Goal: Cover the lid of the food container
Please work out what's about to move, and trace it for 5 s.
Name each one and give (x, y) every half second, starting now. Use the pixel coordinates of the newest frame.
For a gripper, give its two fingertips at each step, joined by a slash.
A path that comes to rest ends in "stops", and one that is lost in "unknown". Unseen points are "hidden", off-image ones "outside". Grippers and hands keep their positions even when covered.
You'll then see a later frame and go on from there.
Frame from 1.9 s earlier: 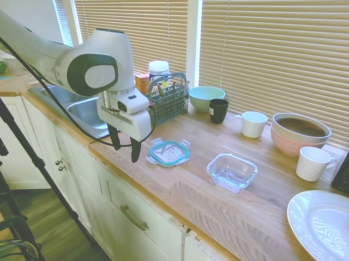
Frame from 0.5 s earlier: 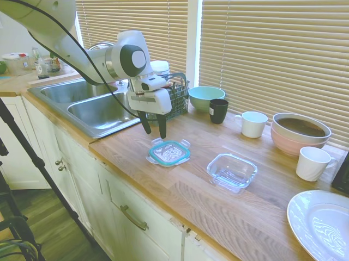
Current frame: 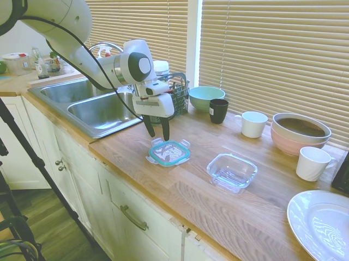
clear lid with teal rim: (169, 153) (169, 153) (169, 153) (169, 153) (169, 153) (170, 154) (169, 154) (166, 150) (166, 138) (164, 135) (167, 132)
gripper: (167, 138)/(154, 135) (168, 142)/(157, 139) (167, 142)/(156, 139) (170, 143)/(159, 141) (168, 144)/(159, 142) (164, 145)/(159, 144) (162, 145)/(160, 144) (159, 136)/(159, 136) (161, 118)/(161, 118) (161, 114)/(161, 114) (167, 112)/(167, 112)

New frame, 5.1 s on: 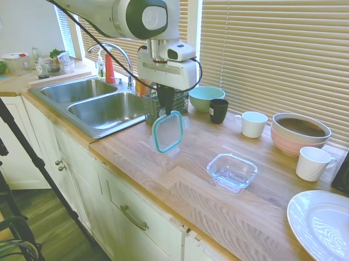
clear lid with teal rim: (168, 132) (183, 129) (196, 137) (205, 142) (212, 144) (219, 146) (225, 147) (229, 150) (230, 156) (229, 160) (228, 162)
gripper: (167, 112)/(167, 112) (183, 107)/(183, 107) (197, 117)/(197, 117) (205, 121)/(205, 121) (215, 122)/(215, 122) (227, 126)/(227, 126) (241, 130)/(241, 130) (245, 135)/(245, 135) (248, 146)/(248, 146) (256, 159)/(256, 159) (254, 161)/(254, 161)

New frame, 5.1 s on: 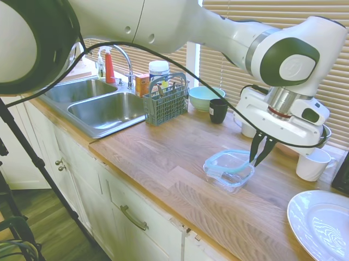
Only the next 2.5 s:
gripper: (254, 162)/(254, 162) (254, 169)/(254, 169) (255, 175)/(255, 175) (255, 174)/(254, 174) (255, 177)/(244, 170) (267, 167)/(241, 154)

